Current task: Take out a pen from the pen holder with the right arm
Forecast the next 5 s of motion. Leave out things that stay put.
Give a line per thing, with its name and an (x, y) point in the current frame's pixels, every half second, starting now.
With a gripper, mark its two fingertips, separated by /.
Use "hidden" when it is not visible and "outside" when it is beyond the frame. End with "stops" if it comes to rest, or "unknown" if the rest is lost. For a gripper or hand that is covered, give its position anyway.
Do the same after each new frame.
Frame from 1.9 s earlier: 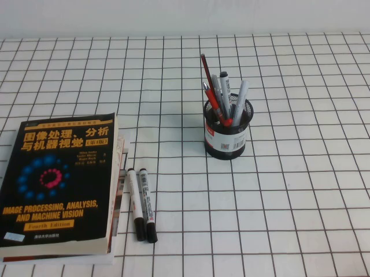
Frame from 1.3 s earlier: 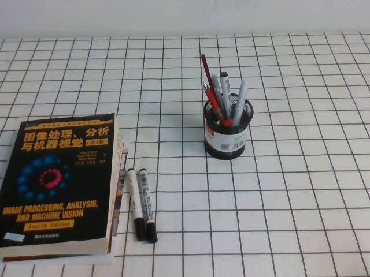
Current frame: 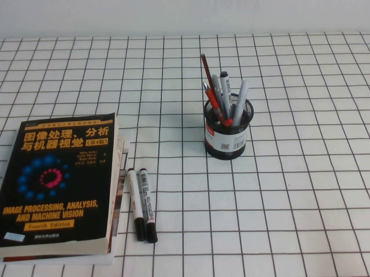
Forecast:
black robot gripper: outside outside outside outside (228, 135)/(255, 118) (217, 129)/(243, 114) (214, 125)/(238, 111) (216, 122)/(238, 111) (218, 120)/(238, 111) (221, 118)/(236, 109) (223, 116)/(234, 108)

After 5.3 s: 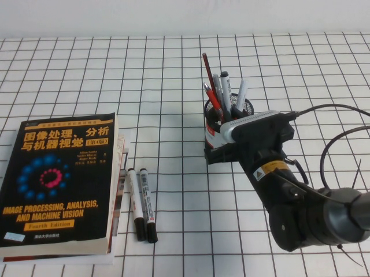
black marker with red cap: hidden (220, 97) (208, 118) (188, 154) (167, 189) (162, 204) (166, 205) (171, 205) stops
black robot gripper: (225, 114)/(233, 107) (229, 99)/(234, 92) (213, 109)/(219, 102) (185, 137)/(193, 131) (157, 164)/(168, 159) (148, 165)/(161, 159) (152, 149)/(168, 140) (156, 132)/(174, 122) outside outside outside

